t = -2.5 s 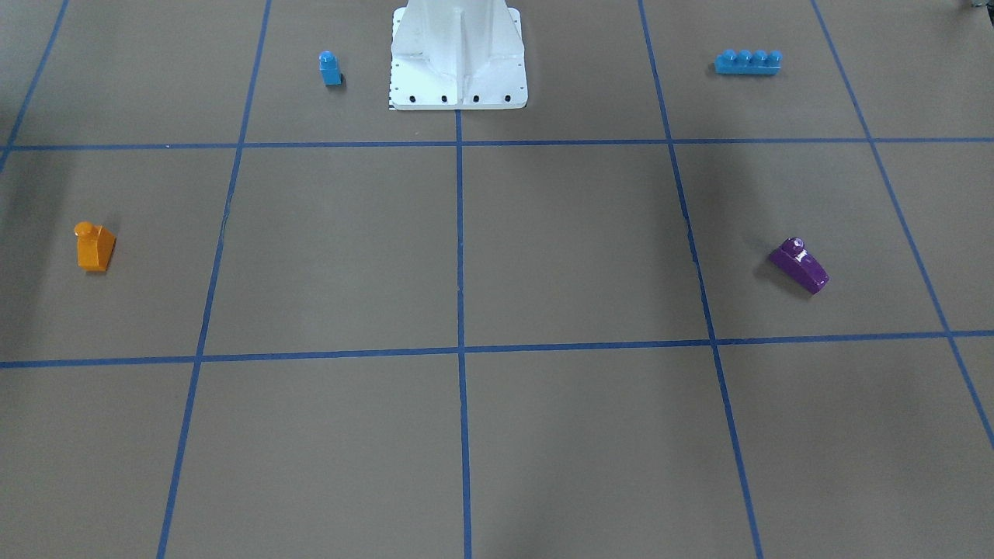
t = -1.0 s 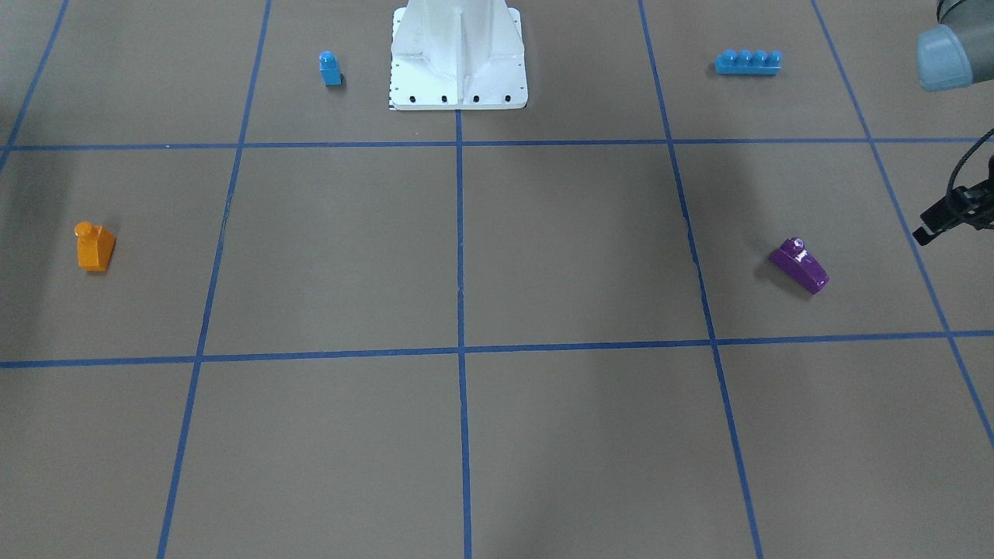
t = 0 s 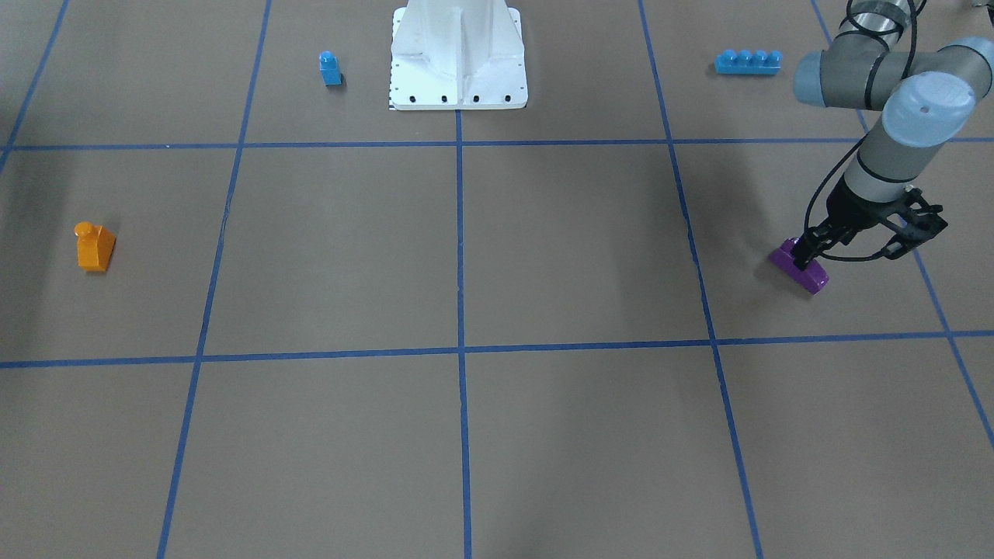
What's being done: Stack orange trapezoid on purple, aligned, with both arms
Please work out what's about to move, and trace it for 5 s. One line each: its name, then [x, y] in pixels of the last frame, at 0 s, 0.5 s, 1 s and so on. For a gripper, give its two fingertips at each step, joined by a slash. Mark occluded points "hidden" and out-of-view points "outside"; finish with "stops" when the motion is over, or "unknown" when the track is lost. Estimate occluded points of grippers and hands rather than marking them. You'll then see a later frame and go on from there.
purple trapezoid block: [798, 266] [798, 266] [800, 268] [756, 269] [701, 270] [601, 284] [495, 301] [462, 307] stops
robot's left gripper: [840, 244]/[799, 267] [824, 244]/[783, 267] [807, 248]/[774, 266] [779, 255]/[764, 262] [705, 258]/[687, 260] [573, 256]/[553, 253] [498, 292]/[478, 286] [469, 300]/[450, 294] [474, 301]/[456, 296] [487, 301]/[435, 288] [531, 295]/[466, 285]

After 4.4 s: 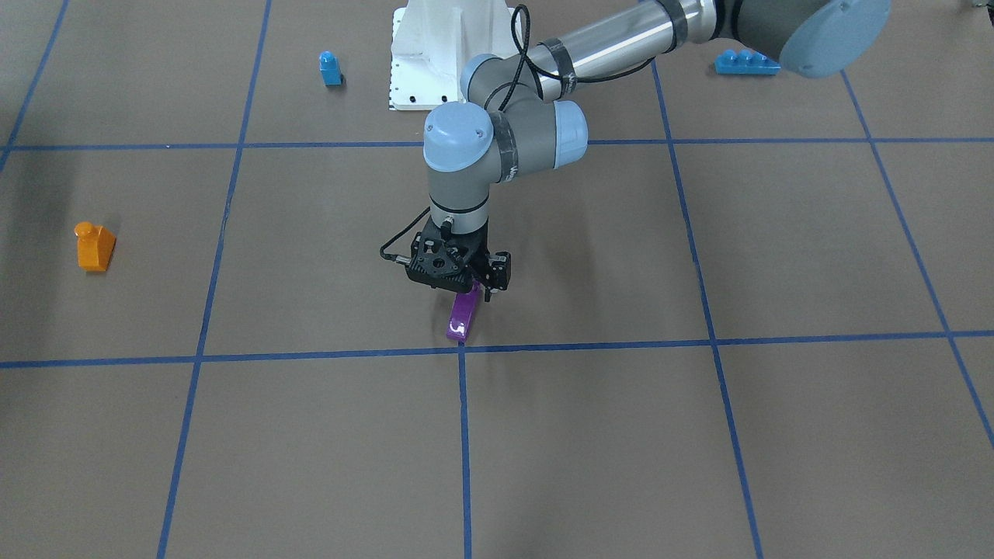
orange trapezoid block: [95, 247] [95, 247] [95, 247] [95, 247] [95, 247] [97, 248] [136, 252] [211, 261] [298, 268] [395, 275] [456, 282]
robot's left gripper: [485, 300]/[438, 288] [520, 300]/[458, 290] [587, 269]/[516, 258] [622, 258]/[550, 246] [626, 258]/[555, 247] [630, 258]/[559, 248] [636, 259]/[565, 249] [705, 261]/[634, 249] [865, 272]/[789, 253] [940, 270]/[861, 250] [946, 269]/[867, 249]
robot's right gripper: outside outside [37, 229]/outside [93, 232]/[36, 233] [114, 239]/[58, 241] [115, 247]/[83, 248] [127, 246]/[106, 246] [207, 258]/[183, 257] [347, 267]/[324, 264] [448, 273]/[427, 265] [473, 285]/[453, 278]

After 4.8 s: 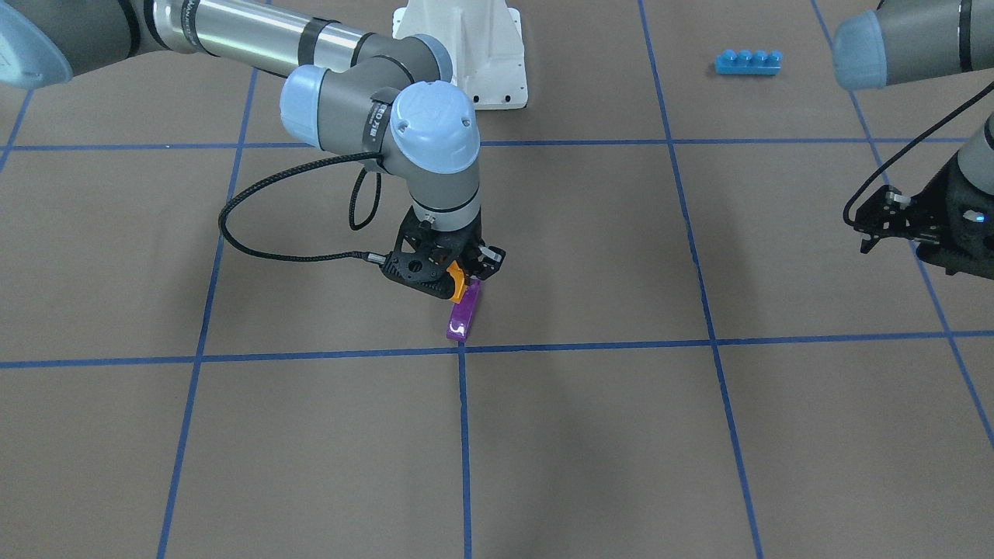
robot's left gripper: [945, 269]/[867, 249] [946, 269]/[868, 249] [946, 269]/[868, 249] [946, 268]/[868, 248] [946, 267]/[868, 248] [946, 267]/[868, 248] [945, 267]/[867, 248] [955, 267]/[876, 248] outside/[962, 236] outside outside
robot's right gripper: [468, 280]/[448, 273] [474, 289]/[454, 282] [473, 293]/[453, 286] [475, 290]/[456, 283] [475, 295]/[456, 288] [477, 298]/[457, 292] [483, 301]/[450, 291] [473, 296]/[416, 281] [273, 278]/[206, 272] outside outside

